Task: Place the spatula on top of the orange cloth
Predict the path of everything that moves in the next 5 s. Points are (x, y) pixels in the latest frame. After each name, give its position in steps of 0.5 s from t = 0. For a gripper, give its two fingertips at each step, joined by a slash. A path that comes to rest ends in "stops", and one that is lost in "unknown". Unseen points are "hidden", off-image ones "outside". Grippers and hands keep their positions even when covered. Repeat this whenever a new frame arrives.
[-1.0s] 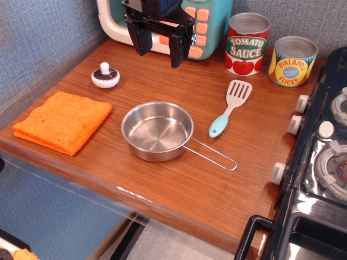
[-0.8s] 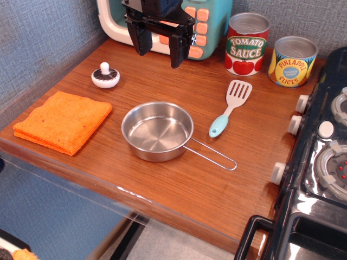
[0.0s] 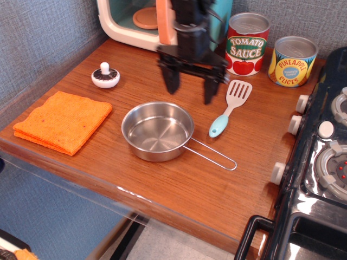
white spatula with light blue handle: (231, 107) (231, 107) (231, 107) (231, 107) (237, 108) (229, 66) (140, 56) (76, 83) (69, 101) (65, 109) (66, 119)
black robot gripper: (172, 93)/(208, 103) (199, 106)/(233, 118) (200, 124)/(234, 136) (208, 126)/(227, 134) (216, 128)/(233, 135) (206, 89)/(224, 93) (117, 77)/(136, 84) (52, 105)/(68, 112) (45, 120)/(59, 127) (38, 128)/(55, 135) (30, 124)/(61, 135)

